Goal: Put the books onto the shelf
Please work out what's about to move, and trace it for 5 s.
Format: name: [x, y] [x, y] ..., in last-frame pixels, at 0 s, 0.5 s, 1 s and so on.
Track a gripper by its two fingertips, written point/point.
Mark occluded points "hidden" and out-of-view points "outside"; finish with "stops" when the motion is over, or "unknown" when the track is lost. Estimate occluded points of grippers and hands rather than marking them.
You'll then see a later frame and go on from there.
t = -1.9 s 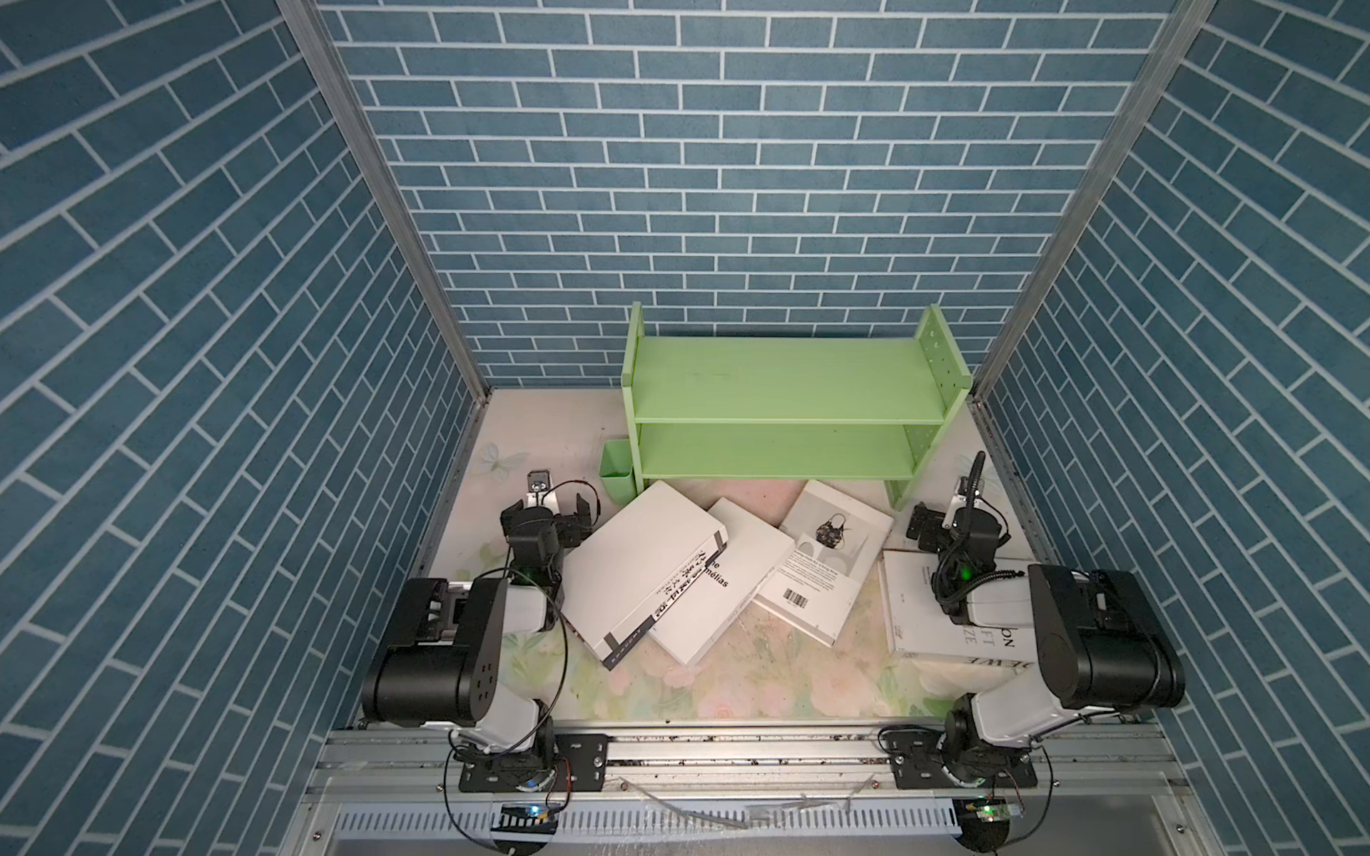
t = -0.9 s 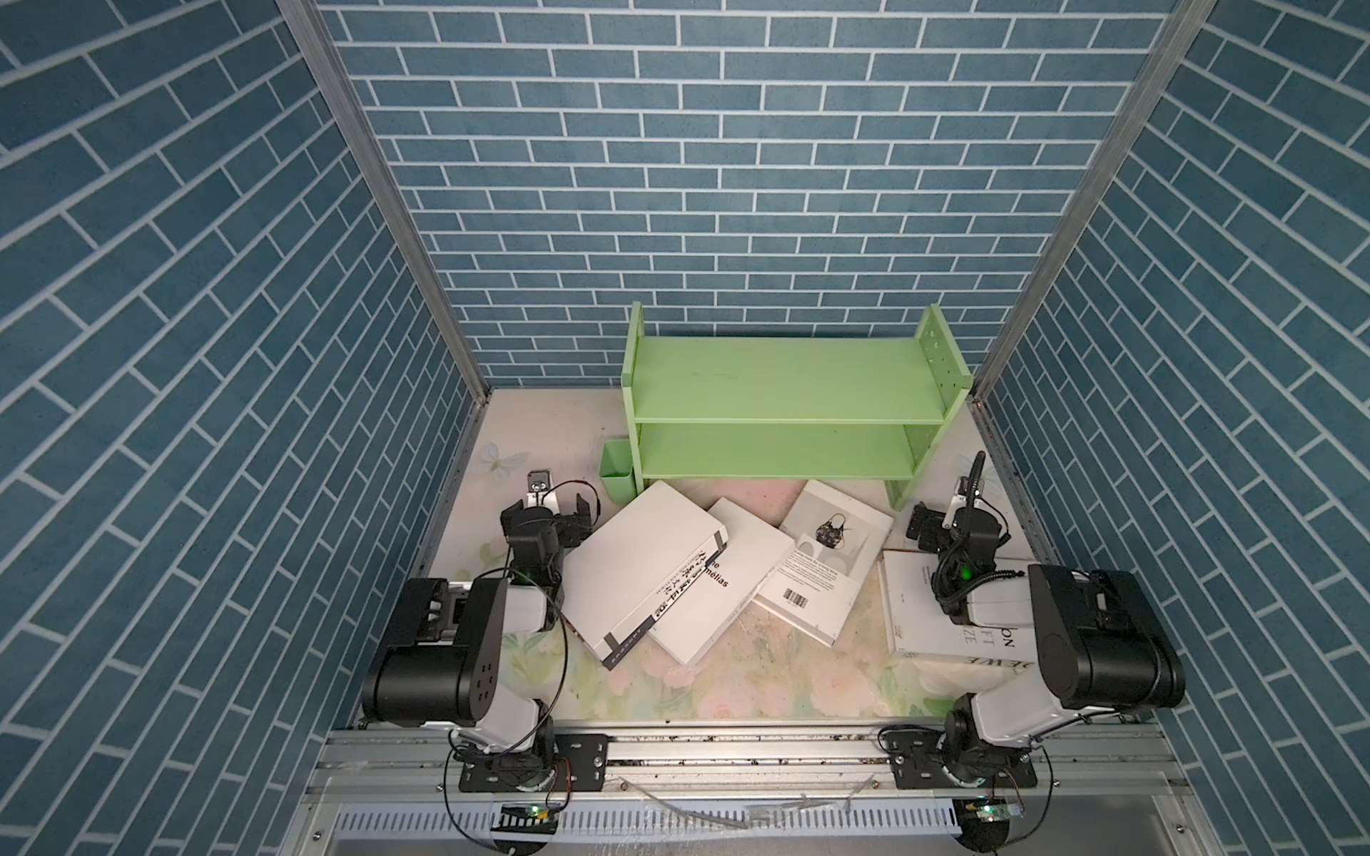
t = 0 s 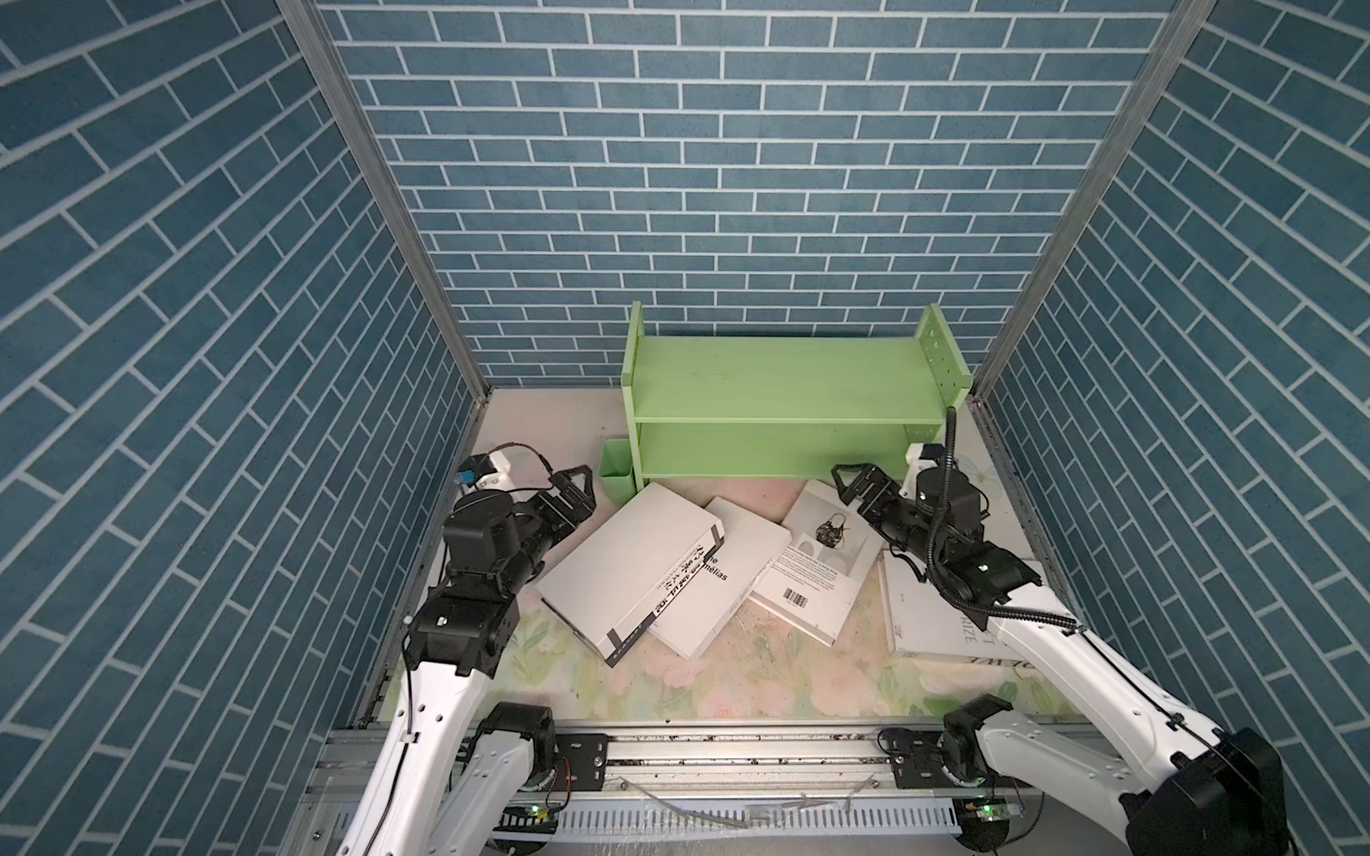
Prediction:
large white book with calligraphy spine: [634, 569] [634, 569] [634, 569] [634, 569] [634, 569] [634, 569] [636, 568] [639, 566] [641, 565] [655, 560] [685, 546]
robot's left gripper: [548, 502]/[589, 470] [566, 521]/[601, 484] [586, 535]/[625, 504] [574, 572]/[616, 533] [551, 634]/[595, 587] [578, 648]/[605, 593] [585, 642]/[610, 591] [599, 601]/[619, 554] [605, 600]/[625, 554] [600, 598]/[623, 550] [589, 560]/[614, 511]
robot's right gripper: [837, 468]/[868, 498] [804, 444]/[832, 478] [828, 485]/[862, 520] [846, 535]/[880, 570] [801, 527]/[834, 552] [718, 496]/[754, 509] [714, 502]/[747, 523] [700, 503]/[727, 528] [695, 503]/[714, 524] [708, 502]/[720, 516] [750, 477]/[763, 487]

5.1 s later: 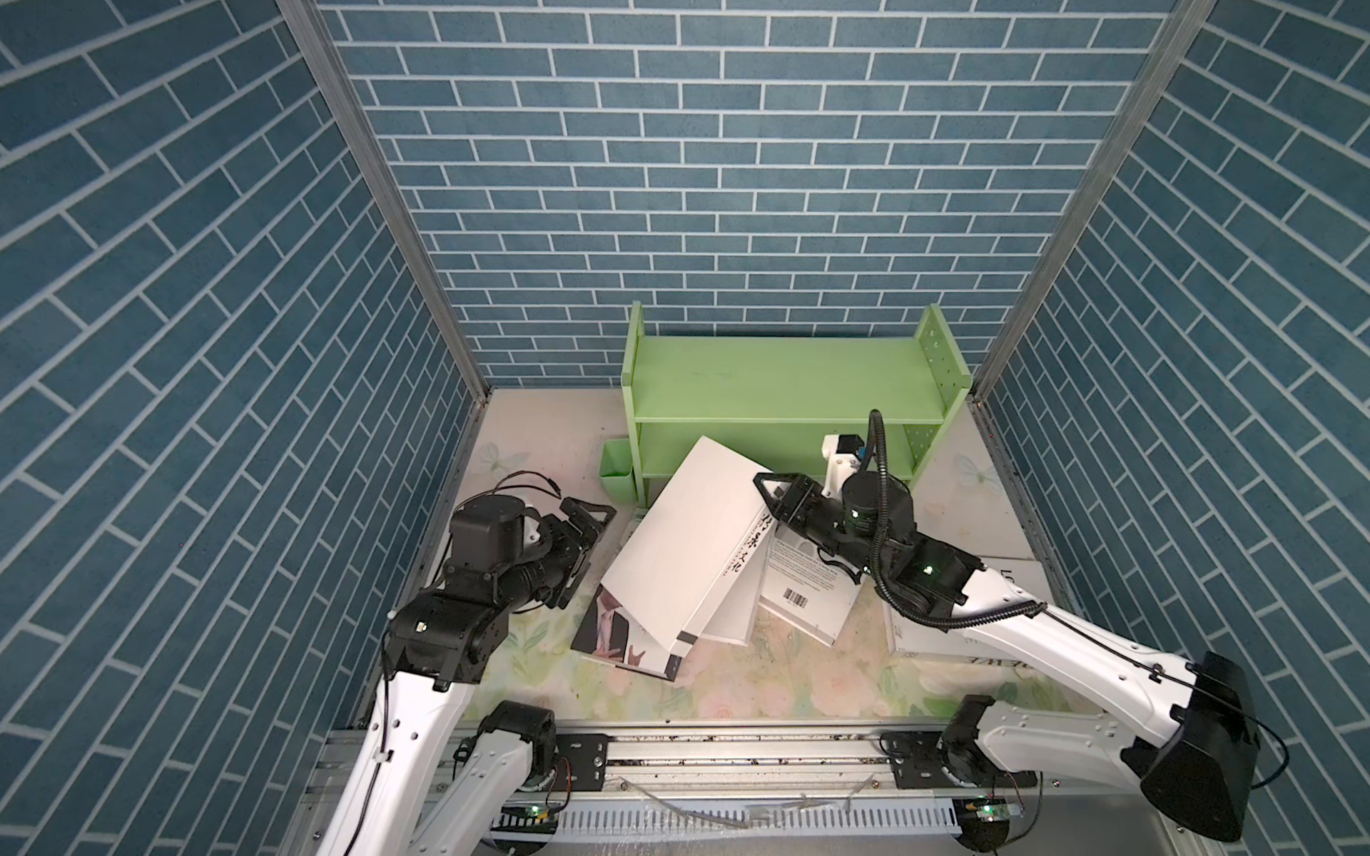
large white book with calligraphy spine: [691, 544] [779, 440] [866, 341] [943, 318] [954, 313] stops
robot's left gripper: [589, 560]/[614, 511] [591, 531]/[618, 484] [653, 448]/[693, 423] [689, 424]/[735, 416] [704, 401]/[748, 393] [719, 405]/[765, 394] [720, 402]/[766, 390] [719, 404]/[764, 390] stops
robot's right gripper: [758, 477]/[770, 487] [821, 411]/[834, 422] [922, 301]/[952, 309] [958, 272]/[996, 276] [961, 267]/[996, 266] [979, 260]/[1012, 261] [973, 261]/[1006, 259] [976, 266]/[1009, 264] [976, 267]/[1009, 265] [972, 263]/[1005, 261] [946, 297]/[1002, 290]

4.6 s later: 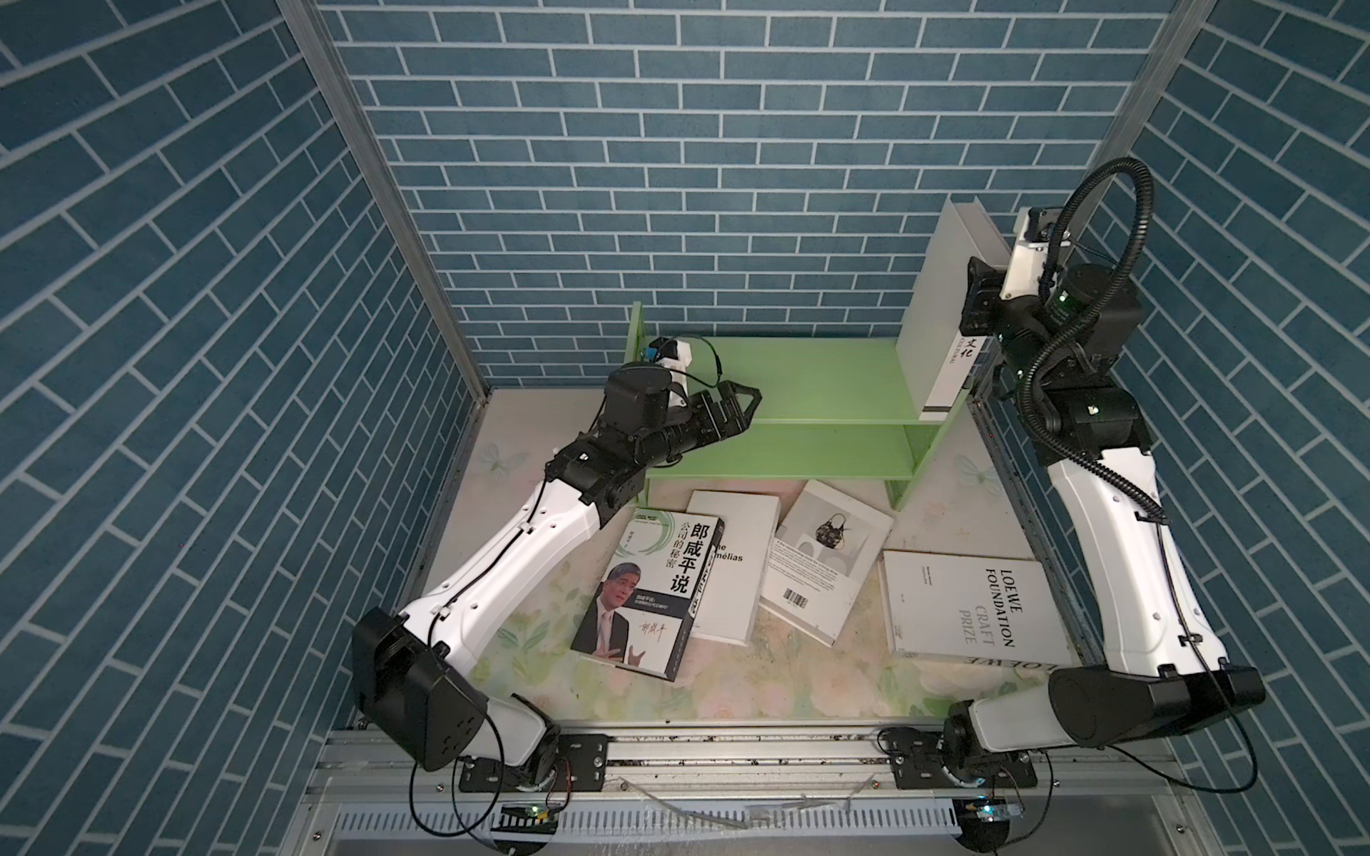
robot's left gripper: [715, 412]/[759, 394] [715, 412]/[759, 395] [717, 413]/[761, 396] [719, 414]/[763, 398] [710, 418]/[755, 406] [671, 419]/[715, 406] [624, 456]/[673, 443] [595, 515]/[647, 499] [590, 552]/[642, 539] [574, 589]/[623, 564] [593, 596]/[637, 567]
robot's right gripper: [972, 263]/[1005, 261] [946, 297]/[1004, 289] [951, 299]/[1027, 292] [983, 305]/[1067, 304] [1024, 362]/[1093, 382] [994, 419]/[1039, 453] [907, 454]/[945, 490] [785, 458]/[829, 485] [719, 488]/[762, 514] [705, 504]/[747, 531] [702, 518]/[745, 544]

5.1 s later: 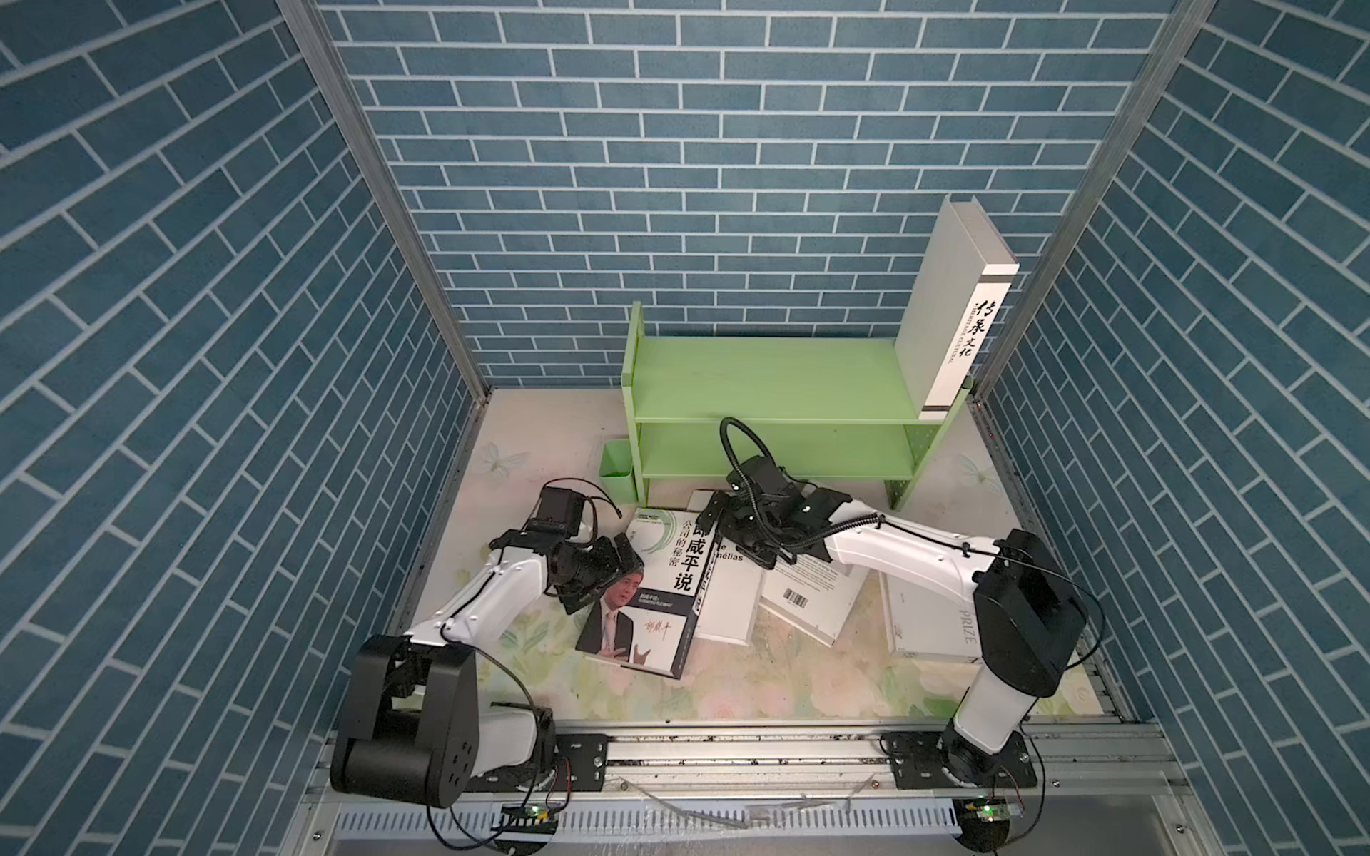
book with man's portrait: [651, 588] [674, 574] [691, 562] [722, 562] [759, 565] [765, 560] [767, 559] [770, 557] [789, 554] [820, 551] [855, 550]
robot's left gripper: [600, 594]/[643, 565] [627, 581]/[665, 550] [658, 580]/[697, 553] [686, 584]/[728, 559] [716, 576]/[758, 554] [721, 572]/[762, 550] [724, 567]/[765, 545] [728, 565]/[769, 543] [739, 561]/[780, 539] [754, 546]/[793, 523] [759, 541]/[797, 519]
robot's right gripper: [699, 520]/[741, 547] [685, 522]/[723, 548] [698, 504]/[734, 530] [736, 528]/[773, 554] [787, 547]/[826, 576] [800, 563]/[832, 592] [788, 554]/[810, 577] [786, 556]/[802, 573] [798, 562]/[809, 574] [836, 559]/[847, 572] [867, 560]/[880, 574]

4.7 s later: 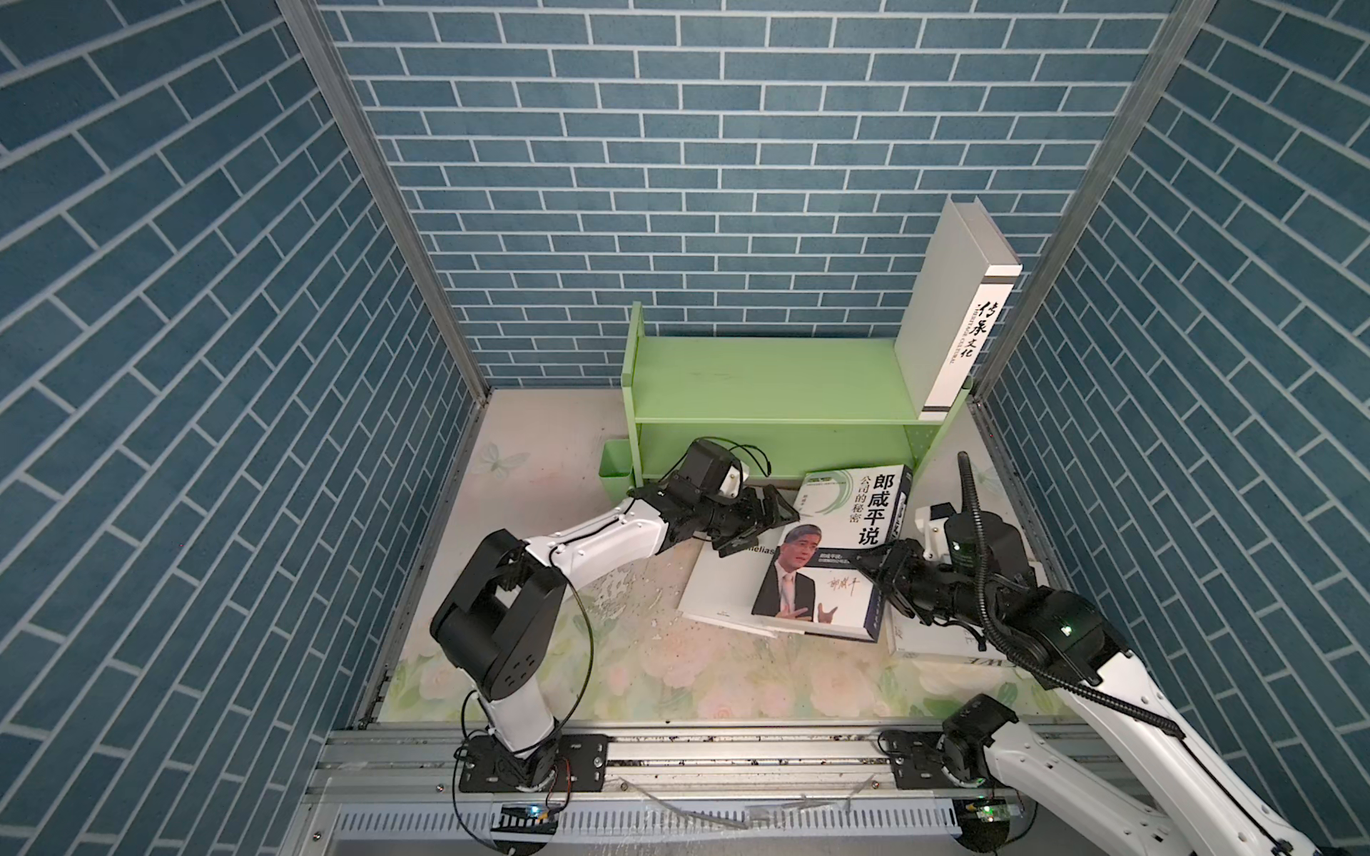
book with man's portrait: [833, 550] [869, 550] [886, 513] [861, 391] [867, 326] [879, 301] [882, 309] stops
robot's left gripper: [759, 540]/[798, 517] [759, 542]/[797, 519] [753, 536]/[793, 515] [737, 533]/[783, 527] [716, 493]/[765, 490] [711, 482]/[760, 474] [711, 480]/[760, 468] [712, 480]/[760, 465] [741, 419]/[791, 403] [758, 417]/[809, 401] [796, 397]/[845, 382]
robot's right gripper: [851, 558]/[863, 572] [878, 562]/[892, 576] [917, 534]/[933, 547] [872, 419]/[890, 425] [873, 340]/[898, 340] [864, 344]/[890, 342] [855, 372]/[894, 370] [851, 386]/[902, 385] [856, 394]/[908, 392] [907, 396]/[972, 396] [950, 411]/[1025, 421]

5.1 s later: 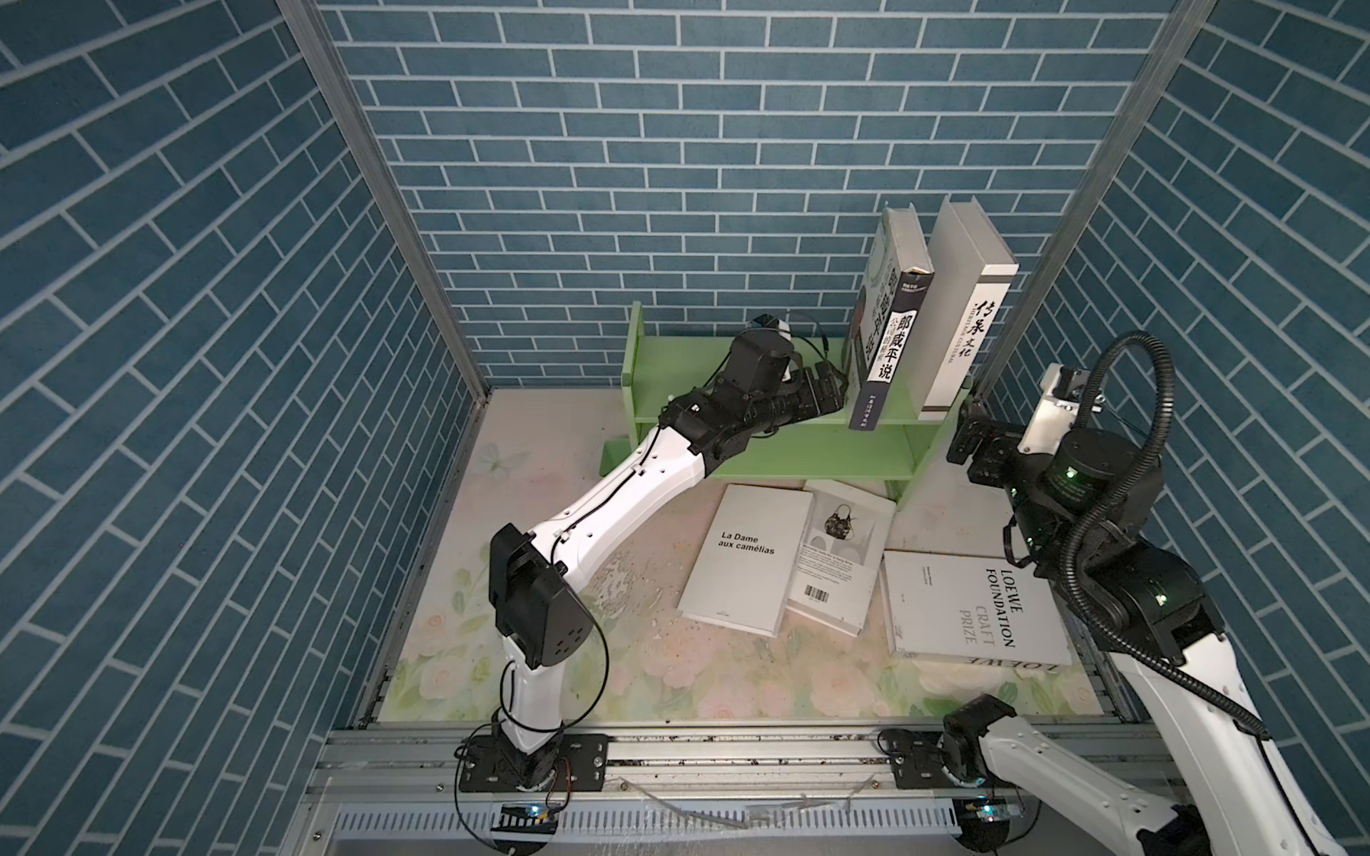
book with man's portrait: [888, 315] [899, 315] [910, 316] [921, 317] [927, 317] [933, 317] stops
robot's left gripper: [797, 395]/[846, 379] [812, 393]/[857, 378] [813, 374]/[855, 357] [831, 371]/[861, 354] [846, 365]/[867, 350] [865, 363]/[885, 349] [870, 362]/[890, 347] stops
robot's right gripper: [965, 404]/[1043, 418] [992, 391]/[1065, 414] [1006, 387]/[1069, 416] [1002, 392]/[1063, 421] [1001, 391]/[1062, 421] [1000, 393]/[1060, 422] [970, 398]/[1027, 421] [927, 410]/[975, 427] [919, 419]/[963, 437] stops

